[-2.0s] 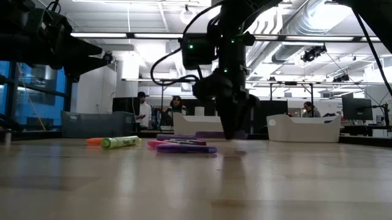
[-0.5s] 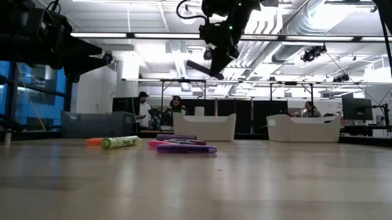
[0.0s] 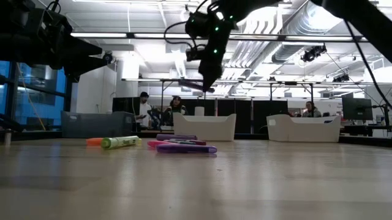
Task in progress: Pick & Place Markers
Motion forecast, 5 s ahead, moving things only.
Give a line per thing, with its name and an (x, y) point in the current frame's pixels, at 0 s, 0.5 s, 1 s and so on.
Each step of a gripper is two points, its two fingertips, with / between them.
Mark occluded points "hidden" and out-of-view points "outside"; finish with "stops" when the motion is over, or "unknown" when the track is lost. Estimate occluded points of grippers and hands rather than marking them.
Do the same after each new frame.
purple marker: (197, 87) (201, 108) (203, 111) hidden hidden hidden hidden hidden hidden hidden hidden
robot's right gripper: (205, 91)/(205, 90) (210, 111)/(209, 110) (214, 113)/(214, 112) (214, 114)/(214, 112) (215, 112)/(214, 110) (195, 100)/(196, 102) (182, 120)/(184, 120) (184, 132)/(188, 130) (187, 131)/(192, 130) (185, 133)/(189, 132) (184, 135)/(188, 134)

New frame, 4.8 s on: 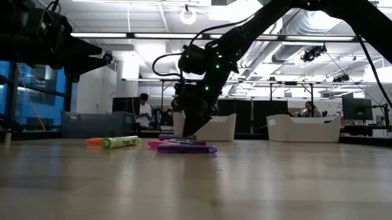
purple marker: (178, 138) (176, 138) (174, 138) (174, 138) (173, 138) (173, 138) (170, 137) (167, 137) (171, 116) (192, 102) (205, 91)
robot's right gripper: (184, 135)/(188, 134) (186, 139)/(190, 138) (181, 133)/(186, 131) (177, 121)/(183, 120) (175, 134)/(181, 134) (172, 142)/(179, 142) (175, 143)/(177, 143) (173, 138)/(175, 138) (176, 115)/(177, 116) (204, 107)/(206, 107) (221, 85)/(222, 85)

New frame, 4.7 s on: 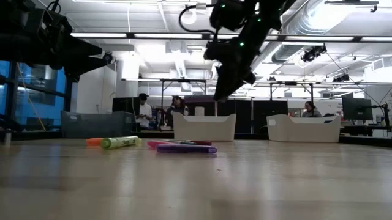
purple marker: (205, 98) (205, 86) (206, 75) (204, 89) (202, 105) (202, 111) (202, 114) hidden hidden hidden hidden
robot's right gripper: (215, 100)/(217, 101) (222, 79)/(224, 79) (216, 71)/(217, 72) (215, 89)/(215, 88) (213, 105)/(213, 104) (212, 109)/(211, 108) (212, 109)/(211, 107) (212, 105)/(211, 101) (207, 86)/(208, 84) (199, 70)/(200, 72) (189, 66)/(190, 70)

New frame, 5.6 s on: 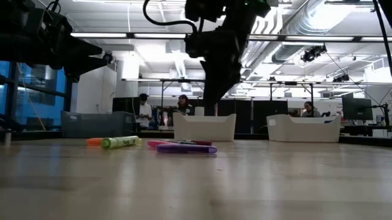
grey marker with dark red cap: (192, 143) (192, 143) (192, 143) (192, 143) (192, 143) (192, 143) (192, 143) (192, 143) (192, 143) (194, 140) (201, 127)
robot's right gripper: (205, 105)/(209, 107) (194, 103)/(200, 106) (191, 117)/(197, 118) (201, 133)/(207, 133) (200, 135)/(206, 133) (196, 135)/(205, 134) (196, 145)/(204, 144) (199, 153)/(205, 152) (203, 156)/(205, 156) (204, 152)/(205, 152) (213, 128)/(214, 128)

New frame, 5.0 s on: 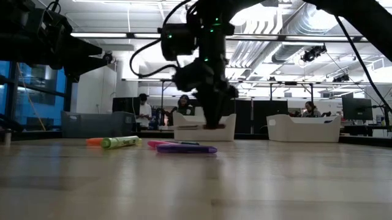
grey marker with dark red cap: (201, 127) (227, 96) (256, 93) (285, 97) (299, 104) (303, 114) hidden hidden hidden hidden hidden
robot's right gripper: (213, 128)/(214, 128) (242, 96)/(243, 96) (282, 81)/(283, 81) (318, 98)/(319, 98) (305, 102)/(305, 102) (317, 113)/(318, 112) (316, 112)/(317, 110) (302, 91)/(304, 91) (291, 72)/(288, 76) (221, 95)/(224, 99) (196, 100)/(201, 103)

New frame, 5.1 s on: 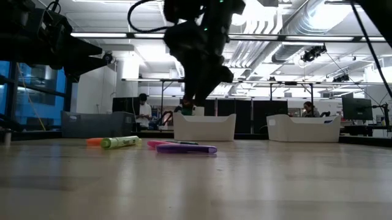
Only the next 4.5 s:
grey marker with green cap: (181, 143) (181, 143) (181, 143) (181, 143) (181, 143) (182, 144) (183, 144) (184, 144) (190, 135) (208, 106)
robot's right gripper: (190, 101)/(197, 105) (175, 126)/(188, 128) (176, 136)/(191, 136) (175, 148)/(191, 145) (182, 153)/(200, 151) (187, 155)/(200, 154) (194, 155)/(199, 155) (196, 155)/(197, 155) (202, 142)/(203, 142) (227, 105)/(227, 105)

